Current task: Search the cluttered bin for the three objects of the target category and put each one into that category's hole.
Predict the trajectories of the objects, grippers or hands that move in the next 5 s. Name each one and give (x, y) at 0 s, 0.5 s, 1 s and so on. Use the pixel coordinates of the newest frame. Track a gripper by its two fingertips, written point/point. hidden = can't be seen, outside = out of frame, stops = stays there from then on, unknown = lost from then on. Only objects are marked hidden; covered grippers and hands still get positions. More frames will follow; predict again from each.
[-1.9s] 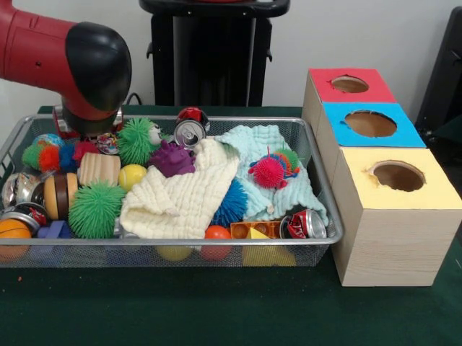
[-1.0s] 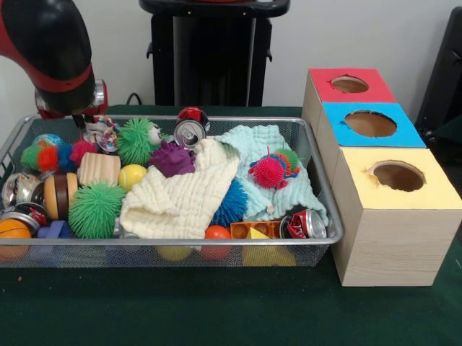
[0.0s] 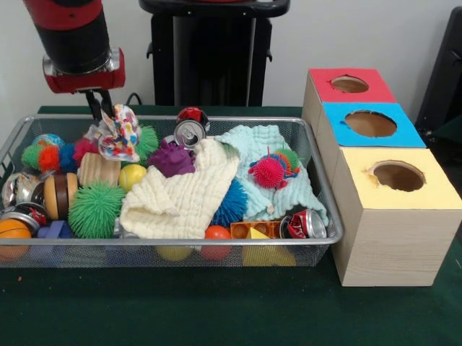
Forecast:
crumpled polka-dot paper: (115, 134) (127, 114) (156, 103) (224, 109) (272, 119) (309, 131) (388, 136) (445, 135) (428, 158) (416, 164) (405, 163)
green spiky toy with eyes: (134, 145) (128, 145) (124, 145) stops
gripper: (101, 121)/(101, 121) (108, 93)/(108, 93) (140, 74)/(140, 74) (214, 81)/(214, 81) (269, 91)/(269, 91) (302, 102)/(302, 102) (374, 105)/(374, 105) (449, 98)/(449, 98) (439, 124)/(439, 124) (395, 148)/(395, 148) (382, 147)/(382, 147)

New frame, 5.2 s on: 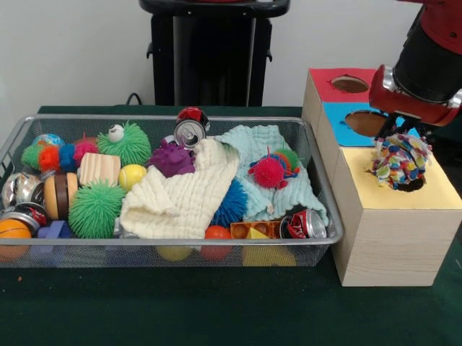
crumpled polka-dot paper: (401, 161) (407, 165) (423, 174) (429, 185) (429, 190) (423, 219) (422, 192) (441, 147) (444, 116) (441, 114) (435, 125)
gripper: (380, 146)/(380, 146) (381, 145)/(381, 145) (399, 159)/(399, 159) (414, 175)/(414, 175) (405, 182)/(405, 182) (416, 198)/(416, 198) (419, 167)/(419, 167) (437, 117)/(437, 117) (449, 81)/(449, 81) (447, 77)/(447, 77) (435, 95)/(435, 95)

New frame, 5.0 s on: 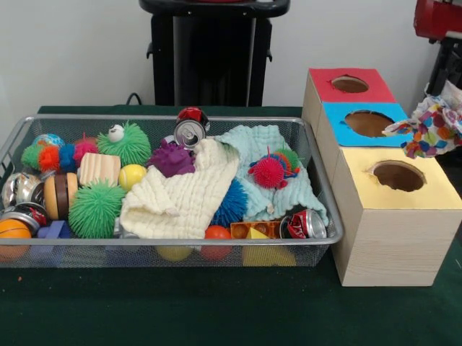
crumpled polka-dot paper: (435, 125) (424, 141) (412, 133) (402, 124) (404, 124) (409, 134) (414, 152) (415, 161) (414, 163) (405, 165) (398, 166)
gripper: (435, 95)/(435, 95) (422, 113)/(422, 113) (403, 110)/(403, 110) (389, 101)/(389, 101) (393, 101)/(393, 101) (397, 114)/(397, 114) (403, 138)/(403, 138) (409, 139)/(409, 139) (401, 145)/(401, 145) (383, 153)/(383, 153) (367, 158)/(367, 158)

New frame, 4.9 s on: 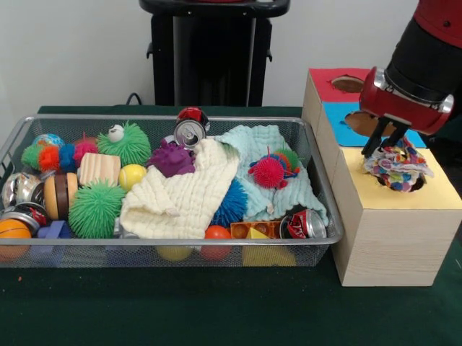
crumpled polka-dot paper: (398, 165) (399, 167) (408, 171) (409, 171) (409, 173) (409, 174) (409, 177) (407, 183) (407, 184) (403, 184) (397, 185)
gripper: (369, 157)/(369, 157) (369, 163)/(369, 163) (375, 173)/(375, 173) (377, 175)/(377, 175) (378, 177)/(378, 177) (378, 177)/(378, 177) (382, 181)/(382, 181) (386, 199)/(386, 199) (387, 200)/(387, 200) (379, 203)/(379, 203) (368, 212)/(368, 212)

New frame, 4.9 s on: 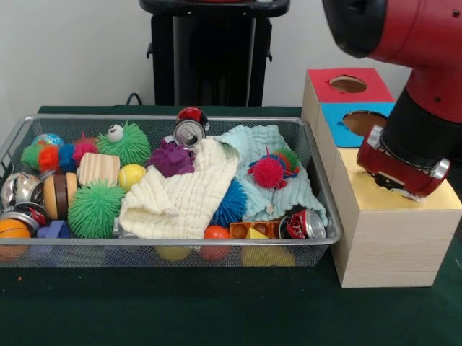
gripper: (368, 210)/(368, 210) (366, 214)/(366, 214) (365, 202)/(365, 202) (359, 186)/(359, 186) (356, 185)/(356, 185) (356, 186)/(356, 186) (360, 186)/(357, 187) (361, 189)/(357, 189) (370, 202)/(365, 203) (374, 191)/(369, 192) (375, 182)/(370, 183)

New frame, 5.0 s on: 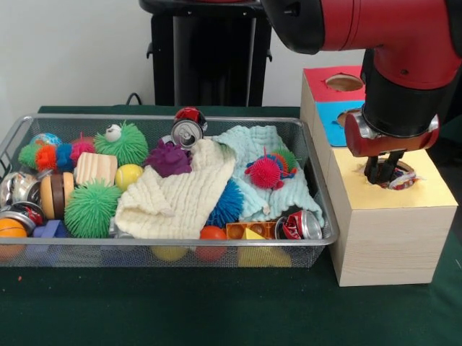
gripper: (375, 182)/(370, 183) (376, 184)/(371, 185) (378, 191)/(373, 191) (379, 181)/(375, 181) (379, 174)/(374, 175) (344, 162)/(333, 163) (312, 155)/(281, 154) (312, 165)/(283, 164) (344, 166)/(316, 166) (357, 154)/(330, 153) (371, 137)/(346, 135)

